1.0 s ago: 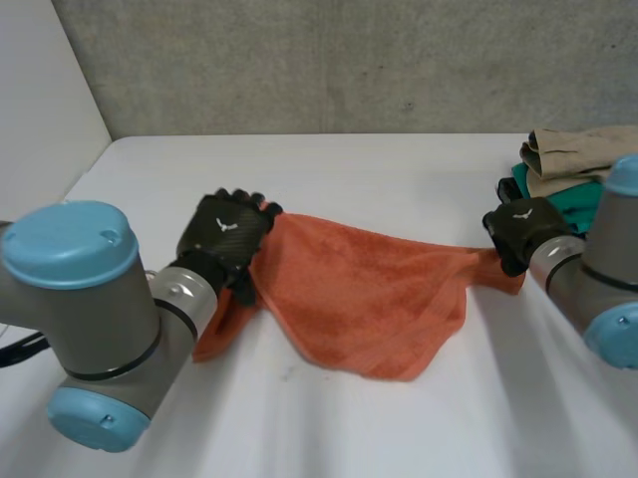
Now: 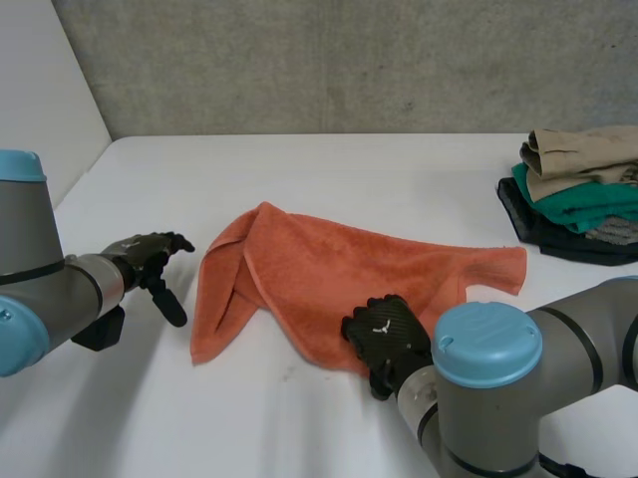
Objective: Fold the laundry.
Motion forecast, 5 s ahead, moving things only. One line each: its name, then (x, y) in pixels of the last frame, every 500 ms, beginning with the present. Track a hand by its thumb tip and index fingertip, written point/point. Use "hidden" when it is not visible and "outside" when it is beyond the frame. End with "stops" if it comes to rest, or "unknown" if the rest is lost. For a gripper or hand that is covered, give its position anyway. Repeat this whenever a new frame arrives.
orange towel: (344, 290) (325, 273) (400, 216) (456, 212) (434, 173) (322, 122) (330, 243) (330, 243) (330, 243) (320, 242) (334, 297)
left robot hand: (180, 323)/(192, 249) (192, 329)/(205, 258) (222, 324)/(231, 264) (235, 311)/(241, 279) (196, 216)/(198, 202) (113, 71)/(111, 58) (158, 216)/(159, 199) (154, 215)/(155, 198) (152, 215)/(153, 199) (96, 264)/(108, 247) (100, 232)/(118, 214)
right robot hand: (380, 394)/(347, 334) (402, 295)/(374, 237) (490, 70)/(490, 40) (558, 57)/(559, 30) (576, 45)/(581, 22) (525, 86)/(527, 60) (487, 340)/(446, 283) (466, 339)/(438, 270) (442, 326)/(440, 252) (514, 319)/(482, 279) (554, 271)/(515, 249)

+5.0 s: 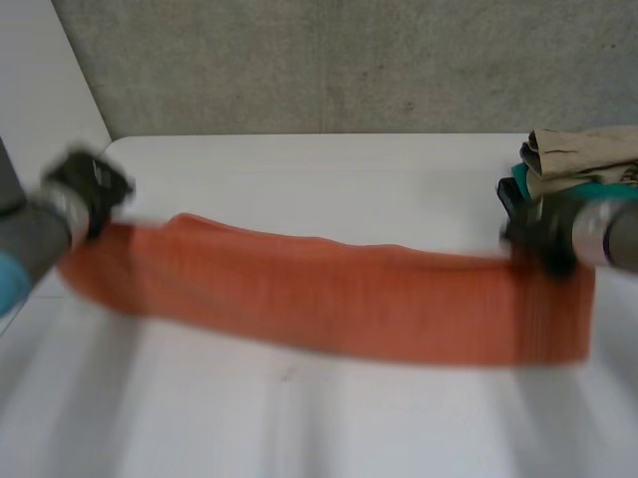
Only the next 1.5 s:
orange towel: (334, 297) (279, 25) (320, 255) (332, 312)
left robot hand: (100, 232)/(118, 214) outside (116, 315)/(146, 279) (110, 291)/(147, 259)
right robot hand: (554, 271)/(515, 249) (566, 28)/(560, 10) (526, 312)/(493, 284) (564, 319)/(520, 285)

